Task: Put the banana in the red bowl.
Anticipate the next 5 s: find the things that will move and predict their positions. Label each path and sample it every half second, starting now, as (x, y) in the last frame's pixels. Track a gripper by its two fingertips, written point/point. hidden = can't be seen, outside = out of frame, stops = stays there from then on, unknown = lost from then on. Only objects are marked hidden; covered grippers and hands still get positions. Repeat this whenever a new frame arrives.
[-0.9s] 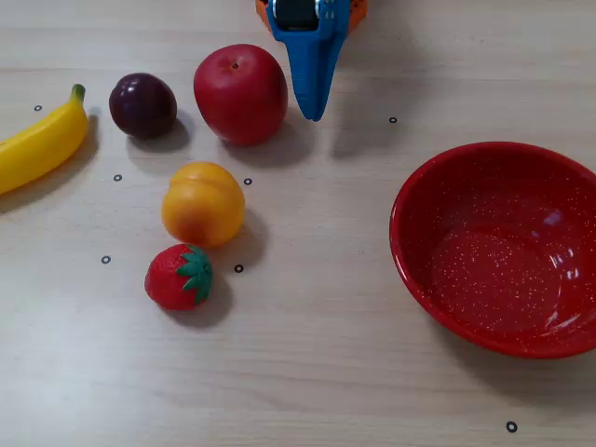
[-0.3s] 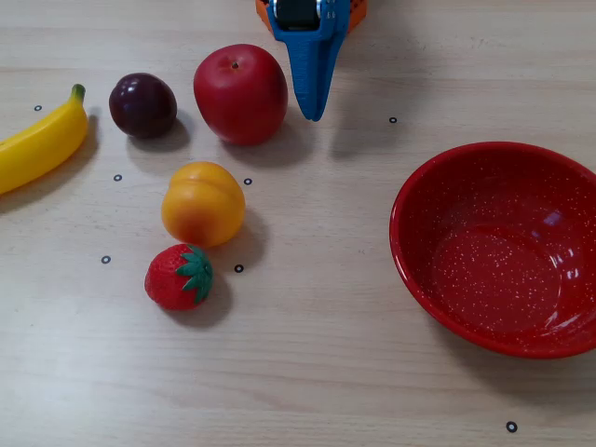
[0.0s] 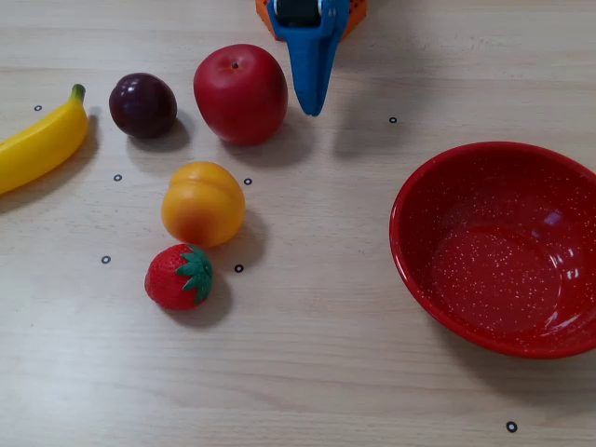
yellow banana: (21, 158) (21, 158) (21, 158) (21, 158) (21, 158) (21, 158) (23, 154) (29, 144) (28, 125) (46, 88) (296, 51)
dark purple plum: (143, 105) (143, 105) (143, 105) (143, 105) (143, 105) (143, 105) (143, 105) (143, 105) (159, 114) (153, 113) (151, 112)
blue gripper: (309, 114)/(316, 115) (282, 61)/(290, 62) (161, 65)/(170, 66) outside outside outside (5, 189)/(7, 129) (17, 186)/(9, 126) (9, 173)/(6, 116) (36, 139)/(40, 85) (329, 90)/(307, 43)

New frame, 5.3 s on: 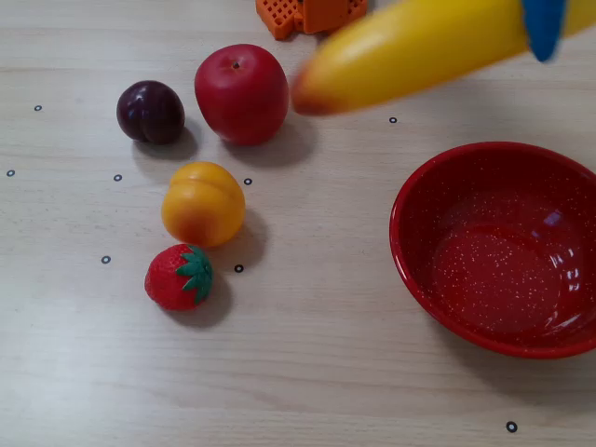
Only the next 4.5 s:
yellow banana: (480, 30) (468, 177) (458, 207) (493, 233) (507, 246) (506, 249) stops
blue gripper: (544, 60)/(501, 17) (522, 215)/(480, 168) (509, 242)/(471, 195) (509, 190)/(488, 168) (459, 133)/(450, 124) (376, 72)/(375, 69) (320, 67)/(325, 67) (311, 116)/(319, 118) (314, 121)/(321, 122) (318, 120)/(326, 121)

